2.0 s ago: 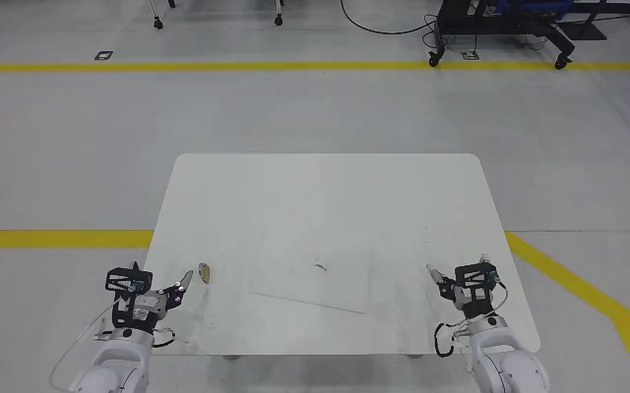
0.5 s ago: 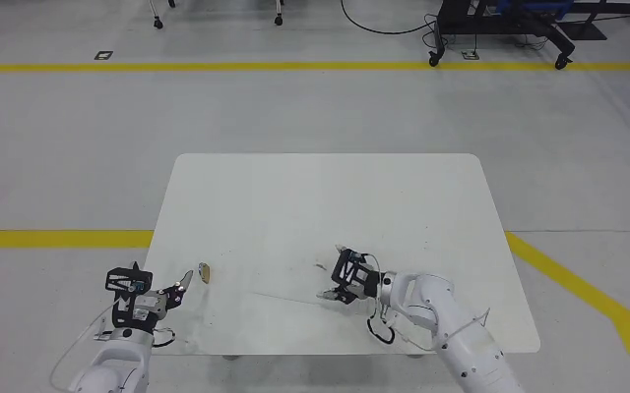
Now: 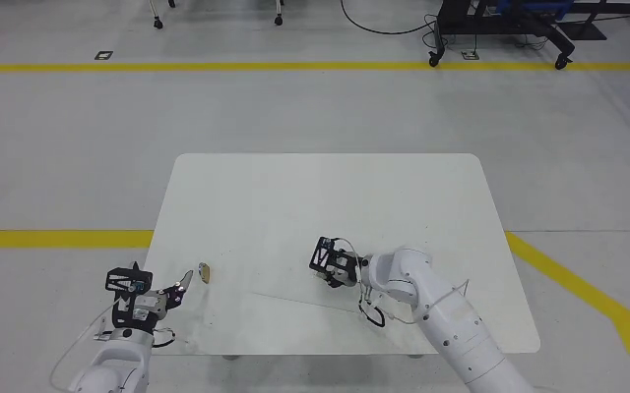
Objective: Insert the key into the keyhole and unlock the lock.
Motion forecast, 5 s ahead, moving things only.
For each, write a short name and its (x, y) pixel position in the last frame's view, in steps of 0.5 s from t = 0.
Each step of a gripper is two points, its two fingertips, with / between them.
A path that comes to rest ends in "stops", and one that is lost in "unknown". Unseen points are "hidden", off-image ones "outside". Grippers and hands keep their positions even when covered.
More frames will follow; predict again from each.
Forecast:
small silver key: (321, 266) hidden (333, 249) (356, 233) (357, 237) (357, 237) (350, 241) (344, 243) (340, 247) (338, 254) (336, 263)
robot's left gripper: (131, 265)/(195, 274) (131, 265)/(195, 274) (131, 265)/(195, 274) (131, 265)/(195, 274) (166, 254)/(222, 275) (287, 254)/(301, 303) (304, 247)/(312, 277) (324, 245)/(331, 259) (335, 246)/(339, 254) (339, 251)/(339, 252) (336, 266)/(336, 267)
robot's right gripper: (313, 278)/(321, 257) (314, 267)/(314, 266) (329, 253)/(329, 252) (361, 228)/(361, 228) (362, 231)/(362, 231) (362, 231)/(362, 231) (355, 234)/(355, 233) (348, 235)/(348, 235) (341, 242)/(341, 242) (340, 241)/(340, 241) (347, 249)/(347, 239)

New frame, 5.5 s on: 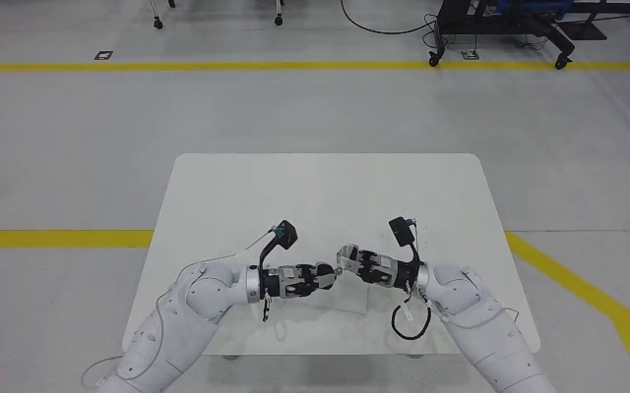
robot's left gripper: (337, 276)/(337, 277) (337, 277)/(337, 277) (336, 273)/(337, 274) (333, 269)/(333, 269) (335, 272)/(335, 272) (335, 273)/(335, 273) (335, 273)/(335, 273) (319, 257)/(328, 275) (321, 263)/(325, 282) (331, 267)/(332, 267) (328, 265)/(328, 265)
robot's right gripper: (337, 263)/(337, 256) (337, 267)/(337, 262) (338, 268)/(338, 267) (338, 272)/(338, 271) (340, 275)/(340, 262) (338, 272)/(339, 263) (335, 271)/(335, 271) (338, 264)/(338, 264) (339, 259)/(339, 259) (337, 262)/(337, 262) (335, 266)/(335, 266)

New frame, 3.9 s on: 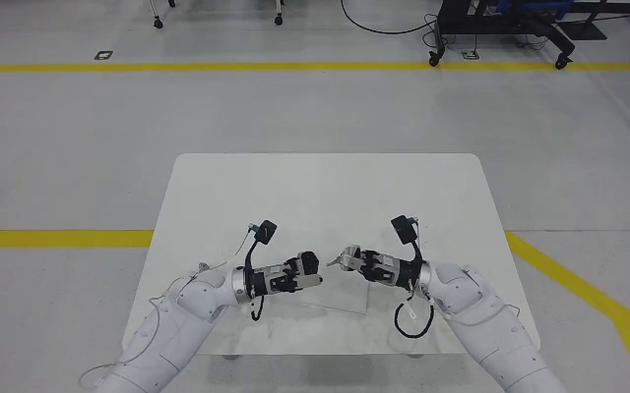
small silver key: (336, 261) (335, 263) (334, 265) (333, 267) (334, 267) (351, 247) stops
brass padlock: (204, 273) (204, 273) (204, 273) (204, 273) (204, 273) hidden (204, 273) (204, 273) (205, 273) (219, 273) (259, 267)
robot's left gripper: (317, 260)/(319, 281) (332, 267)/(334, 270) (328, 264)/(328, 264) (330, 267)/(330, 267) (326, 265)/(327, 269) (245, 246)/(257, 283) (177, 274)/(218, 290) (189, 270)/(216, 273) (199, 266)/(209, 268) (209, 267)/(209, 267) (265, 265)/(265, 265)
robot's right gripper: (340, 259)/(340, 258) (337, 262)/(337, 262) (336, 266)/(336, 265) (335, 270)/(334, 265) (333, 270)/(333, 269) (355, 248)/(355, 248) stops

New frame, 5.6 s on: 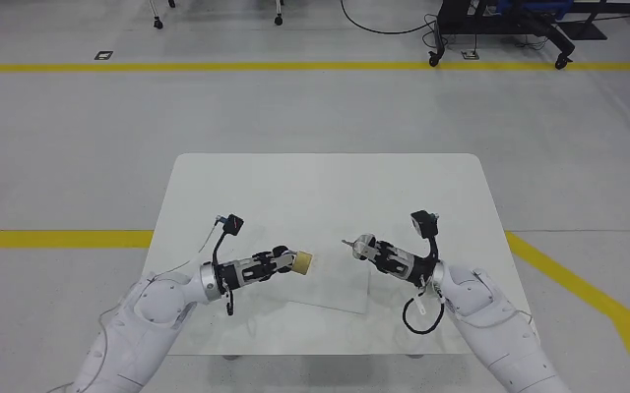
small silver key: (349, 244) (339, 219) (329, 230) (334, 236) (364, 215) (361, 217) (348, 223) (339, 224) (336, 221) (333, 218) (329, 219)
brass padlock: (298, 261) (316, 237) (320, 245) (310, 246) (296, 237) (295, 234) (293, 213) (298, 200) (304, 198) (311, 201) (314, 205)
robot's left gripper: (294, 255)/(294, 256) (311, 232)/(311, 232) (320, 235)/(320, 235) (312, 232)/(312, 232) (302, 224)/(302, 224) (302, 224)/(302, 224) (299, 213)/(298, 213) (307, 185)/(307, 184) (309, 185)/(309, 185) (314, 188)/(314, 187) (316, 192)/(316, 191)
robot's right gripper: (354, 245)/(354, 245) (342, 220)/(342, 220) (332, 229)/(332, 229) (344, 226)/(344, 226) (369, 216)/(368, 216) (369, 216)/(368, 216) (356, 226)/(355, 226) (341, 224)/(341, 224) (340, 225)/(340, 225) (337, 220)/(337, 220) (335, 221)/(335, 221)

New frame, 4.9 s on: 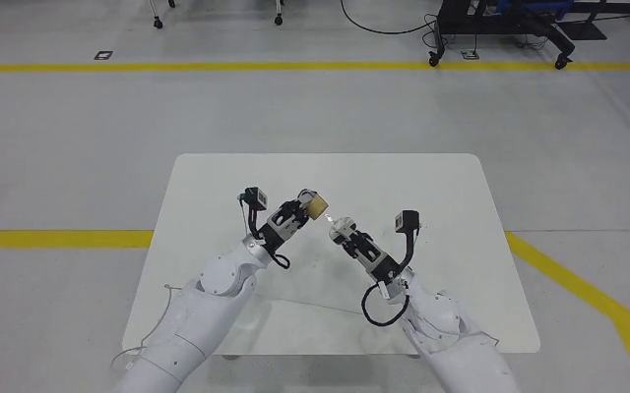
robot's left gripper: (316, 191)/(316, 191) (316, 194)/(316, 193) (316, 194)/(316, 193) (317, 193)/(317, 193) (321, 197)/(321, 197) (322, 198)/(322, 198) (321, 201)/(321, 200) stops

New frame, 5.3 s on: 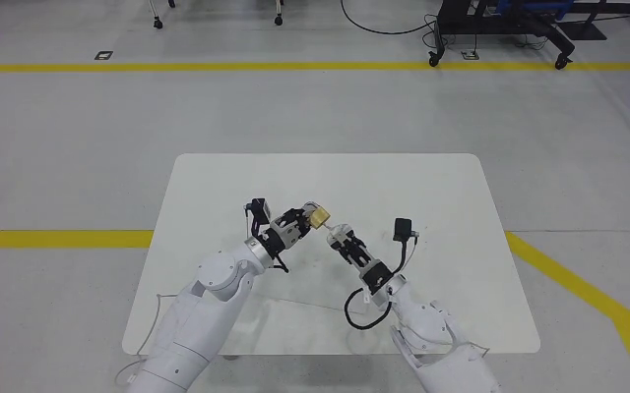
robot's left gripper: (320, 205)/(320, 205) (322, 207)/(322, 207) (324, 209)/(324, 208) (317, 202)/(317, 202) (315, 199)/(315, 199) (321, 204)/(321, 204) (328, 212)/(328, 212) (309, 196)/(309, 196) (308, 196)/(308, 196) (318, 201)/(318, 201) (323, 207)/(322, 206)
robot's right gripper: (332, 227)/(332, 228) (330, 228)/(330, 229) (327, 226)/(329, 229) (328, 228)/(331, 239) (328, 239)/(328, 239) (327, 239)/(327, 239) (326, 239)/(326, 239) (330, 232)/(329, 235) (348, 231)/(332, 249) (332, 234)/(316, 253) (329, 231)/(316, 248)

